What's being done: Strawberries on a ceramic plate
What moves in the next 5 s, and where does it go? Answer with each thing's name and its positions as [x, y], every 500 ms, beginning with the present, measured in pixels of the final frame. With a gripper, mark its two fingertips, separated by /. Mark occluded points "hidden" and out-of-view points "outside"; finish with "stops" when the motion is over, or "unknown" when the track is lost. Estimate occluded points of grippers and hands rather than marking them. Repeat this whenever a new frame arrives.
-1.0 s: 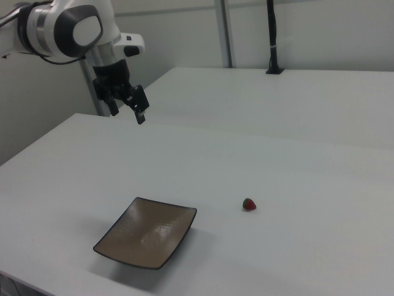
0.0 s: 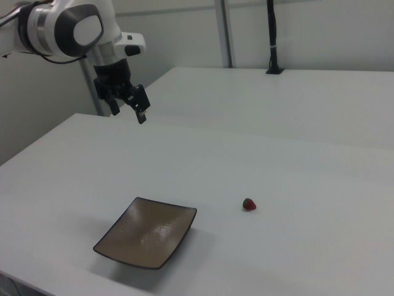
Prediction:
gripper: [142, 122]/[118, 114] [150, 120]/[121, 117] [160, 124]/[131, 121] [175, 124]/[146, 121] [200, 129]/[172, 125] [226, 143]/[199, 138] [249, 161]/[222, 154] [258, 179]/[232, 172] [259, 193]/[233, 188] [261, 203]/[237, 199] [257, 205]/[245, 204]

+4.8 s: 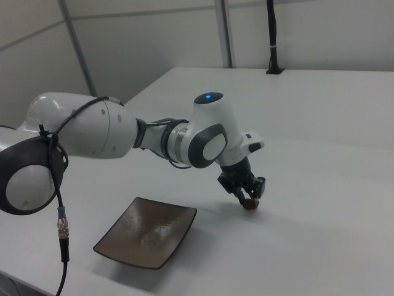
red strawberry: [249, 204] [250, 203] [231, 196] [201, 186] [171, 176] [157, 186] [153, 208] [148, 231] [147, 236] stops
gripper: [258, 205]/[244, 203] [256, 205]/[246, 204] [253, 189]/[244, 188] [225, 166]/[215, 165] [179, 165]/[168, 164] [149, 191]/[139, 191] [146, 221]/[135, 220] [153, 234]/[143, 232] [159, 234]/[140, 232] [163, 199]/[136, 196] [145, 149]/[120, 148]

